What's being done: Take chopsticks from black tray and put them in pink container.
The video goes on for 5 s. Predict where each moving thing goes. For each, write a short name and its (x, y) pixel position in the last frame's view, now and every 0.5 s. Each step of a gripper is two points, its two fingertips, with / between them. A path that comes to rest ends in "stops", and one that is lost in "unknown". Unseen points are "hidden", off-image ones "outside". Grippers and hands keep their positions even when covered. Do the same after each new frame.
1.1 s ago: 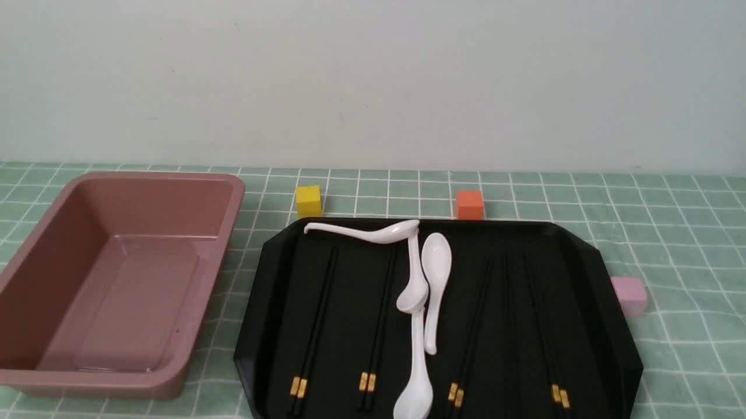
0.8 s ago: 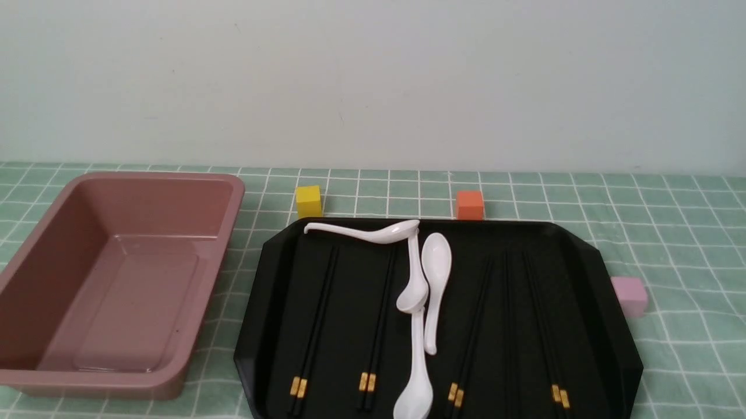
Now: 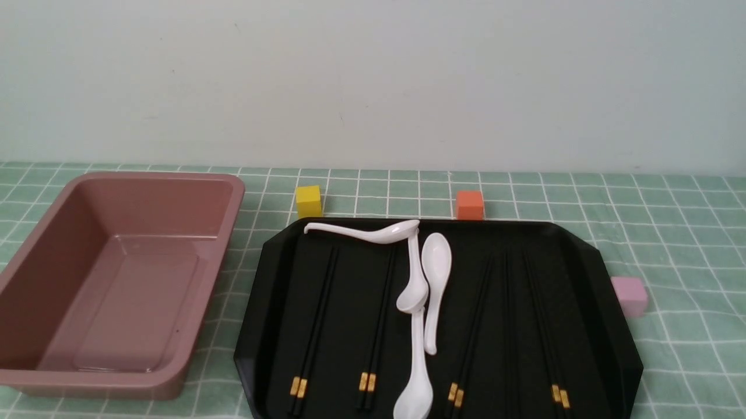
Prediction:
black chopstick with gold band: (312, 329) (312, 329) (312, 329) (312, 329) (312, 329) (312, 329) (312, 329) (289, 306) (246, 263) (202, 219) (146, 229)
black chopstick with gold band: (318, 331) (318, 331) (318, 331) (318, 331) (318, 331) (318, 331) (318, 331) (295, 307) (253, 264) (210, 220) (154, 230)
robot's left gripper: outside outside outside outside (192, 392)/(192, 392) (226, 343)/(226, 343) (300, 346)/(324, 346) (295, 359)/(324, 362) (312, 362)/(324, 363) (289, 290)/(302, 290) (52, 241)/(68, 238)

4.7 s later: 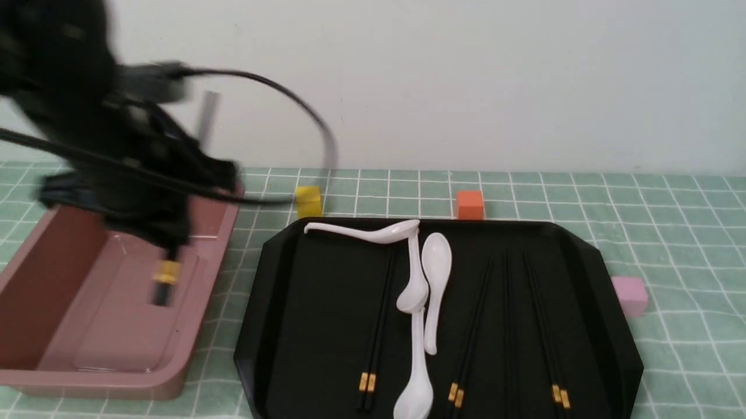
black chopstick with gold band: (182, 199) (115, 256) (105, 305) stops
black chopstick with gold band: (190, 200) (123, 257) (112, 305) (143, 303) (149, 303) stops
robot's left gripper: (177, 237)/(192, 236) (70, 277)/(84, 274) (79, 311)/(102, 307) (57, 268)/(65, 266) (63, 318)/(63, 318) (61, 394)/(61, 394) (45, 385)/(45, 385) outside outside outside outside

